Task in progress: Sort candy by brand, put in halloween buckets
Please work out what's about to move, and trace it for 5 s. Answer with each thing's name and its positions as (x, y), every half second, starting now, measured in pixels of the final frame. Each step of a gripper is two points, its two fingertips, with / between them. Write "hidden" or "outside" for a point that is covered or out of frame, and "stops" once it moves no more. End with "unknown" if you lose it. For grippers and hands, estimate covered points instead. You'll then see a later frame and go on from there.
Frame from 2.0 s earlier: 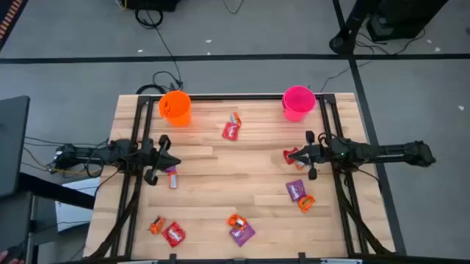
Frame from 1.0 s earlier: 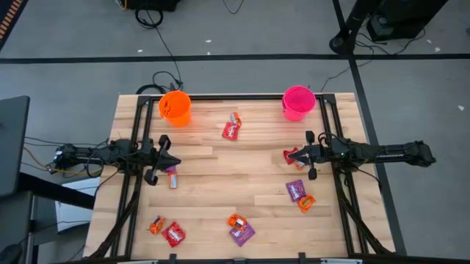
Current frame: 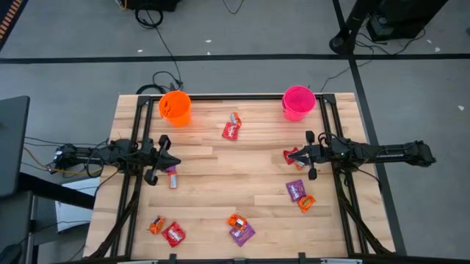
robot's left gripper: (180, 162)/(180, 163) (180, 162)/(180, 163) (175, 154)/(175, 155) (172, 137)/(172, 138) (184, 143)/(184, 144) (201, 135)/(202, 138) (215, 134)/(217, 137) (220, 140)/(222, 144) stops
robot's right gripper: (288, 157)/(288, 156) (288, 157)/(288, 156) (288, 156)/(288, 155) (298, 128)/(298, 127) (295, 127)/(295, 127) (277, 129)/(277, 127) (277, 141)/(280, 139) (294, 148)/(298, 146) (287, 156)/(294, 152) (292, 156)/(293, 155) (281, 149)/(281, 149)

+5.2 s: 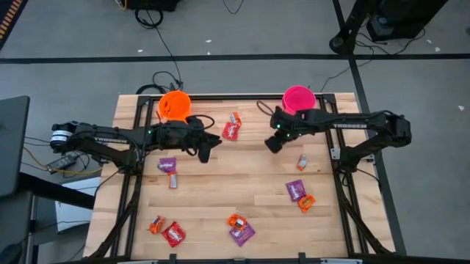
red candy packet: hidden (282, 107) (297, 98) (300, 107) (299, 108) hidden hidden (299, 108) (299, 108) (299, 108) hidden
robot's left gripper: (220, 137)/(222, 141) (220, 136)/(222, 139) (219, 133)/(221, 137) (216, 132)/(219, 136) (215, 127)/(218, 130) (216, 128)/(219, 131) (222, 143)/(224, 146) (225, 147)/(227, 149) (226, 148)/(228, 150) (225, 148)/(227, 150) (223, 155)/(225, 157)
robot's right gripper: (275, 137)/(275, 137) (288, 99)/(289, 99) (305, 90)/(308, 90) (292, 91)/(297, 90) (270, 89)/(274, 88) (252, 118)/(255, 116) (242, 132)/(246, 128) (233, 134)/(238, 132) (230, 138)/(236, 136) (231, 137)/(233, 136) (236, 131)/(236, 131)

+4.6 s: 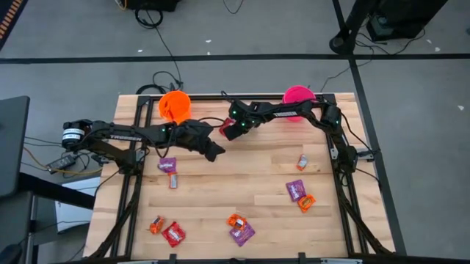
red candy packet: (228, 128) (239, 137) (252, 144) (250, 144) (254, 137) (266, 121) (279, 111) (293, 104) hidden hidden hidden
robot's left gripper: (223, 149)/(225, 151) (224, 155)/(226, 158) (224, 155)/(227, 158) (224, 155)/(226, 157) (224, 155)/(226, 158) (222, 155)/(225, 158) (222, 152)/(225, 155) (221, 152)/(224, 155) (220, 152)/(222, 156) (227, 151)/(228, 153) (232, 152)/(232, 152)
robot's right gripper: (232, 136)/(232, 136) (242, 127)/(242, 127) (267, 117)/(268, 116) (252, 142)/(256, 136) (252, 152)/(255, 146) (261, 133)/(261, 132) (291, 98)/(292, 97) (301, 92)/(306, 90) (280, 106)/(288, 100) (261, 127)/(265, 119) (267, 150)/(268, 143)

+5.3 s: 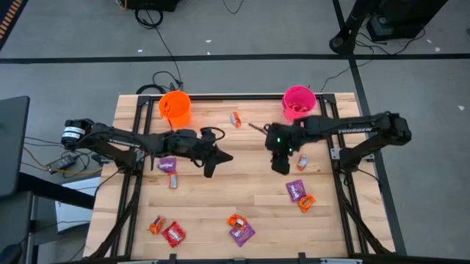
purple candy packet: (296, 190) (296, 190) (296, 190) (296, 190) (297, 191) (293, 191) hidden hidden hidden (297, 100) hidden
robot's left gripper: (233, 159)/(233, 159) (228, 185)/(228, 185) (229, 183)/(229, 185) (228, 181)/(228, 186) (228, 175)/(228, 180) (228, 170)/(229, 175) (228, 160)/(230, 165) (227, 153)/(230, 158) (227, 150)/(229, 154) (226, 143)/(229, 147) (211, 149)/(214, 152)
robot's right gripper: (271, 163)/(273, 157) (278, 187)/(281, 180) (294, 196)/(300, 191) (295, 191)/(303, 185) (297, 193)/(303, 187) (290, 191)/(291, 190) (269, 162)/(270, 161) (275, 126)/(275, 126) (292, 101)/(293, 100) (299, 93)/(304, 91) (278, 100)/(285, 95)

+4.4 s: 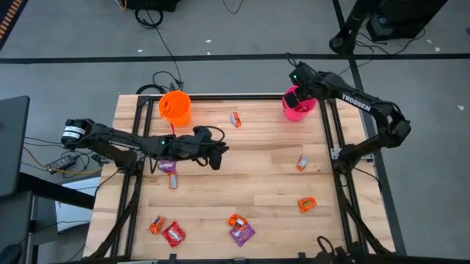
purple candy packet: (167, 165) (167, 165) (167, 165) (168, 166) (169, 166) (179, 166) (203, 164) (217, 163) (226, 162) (235, 162) (243, 148)
robot's left gripper: (226, 144)/(229, 147) (216, 148)/(219, 152) (178, 156)/(183, 159) (163, 161)/(170, 164) (161, 162)/(173, 168) (168, 165)/(176, 170) (195, 165)/(197, 166) (225, 159)/(226, 160) (229, 159)/(229, 160) (232, 160)/(232, 161) (229, 155)/(230, 157)
robot's right gripper: (299, 93)/(304, 91) (282, 100)/(289, 95) (256, 116)/(262, 111) (248, 131)/(253, 126) (247, 137)/(252, 132) (247, 142)/(251, 137) (247, 153)/(250, 146) (247, 161)/(250, 154) (238, 162)/(240, 155) (236, 162)/(236, 161) (242, 148)/(242, 148)

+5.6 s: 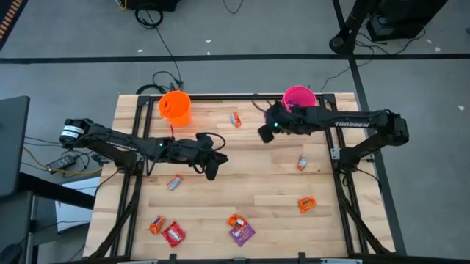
purple candy packet: (270, 117) (283, 107) (296, 96) (300, 103) (301, 104) (301, 104) hidden (301, 104) stops
robot's left gripper: (227, 157)/(228, 159) (224, 150)/(226, 152) (230, 146)/(231, 148) (234, 133)/(235, 133) (236, 135)/(236, 135) (229, 160)/(229, 161) (211, 199)/(211, 199) (195, 210)/(195, 210) (183, 220)/(183, 223) (173, 222)/(173, 229) (174, 225)/(174, 230)
robot's right gripper: (270, 122)/(271, 122) (285, 103)/(286, 103) (296, 96)/(297, 95) (301, 96)/(303, 95) (299, 99)/(304, 94) (277, 111)/(281, 108) (245, 130)/(248, 125) (229, 168)/(232, 163) (218, 189)/(220, 185) (219, 194)/(221, 190) (220, 196)/(221, 192)

